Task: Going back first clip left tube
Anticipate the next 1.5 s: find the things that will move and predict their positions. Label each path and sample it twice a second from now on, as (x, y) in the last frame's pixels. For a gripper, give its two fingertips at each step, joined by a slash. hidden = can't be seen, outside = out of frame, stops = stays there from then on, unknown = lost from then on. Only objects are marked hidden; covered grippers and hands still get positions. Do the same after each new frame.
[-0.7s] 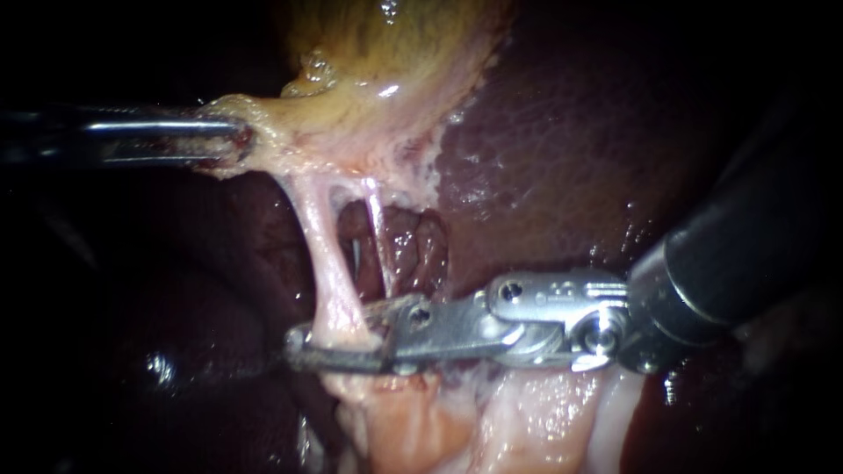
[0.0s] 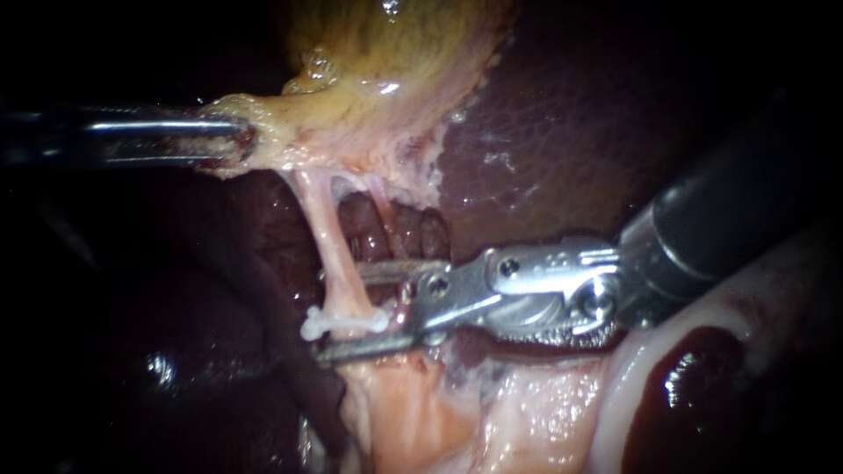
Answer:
yellow-green gallbladder: (381, 82) (387, 86) (392, 85) (401, 86)
white surgical clip: (344, 321) (349, 324) (357, 328) (364, 333)
thick pale pink duct: (335, 257) (341, 262) (359, 266) (376, 273)
left gripper: (254, 132)/(250, 155) (265, 133)/(259, 157) (301, 139)/(295, 163) (349, 151)/(343, 176)
right gripper: (324, 274)/(315, 355) (468, 240)/(465, 330) (518, 215)/(518, 306) (524, 214)/(524, 305)

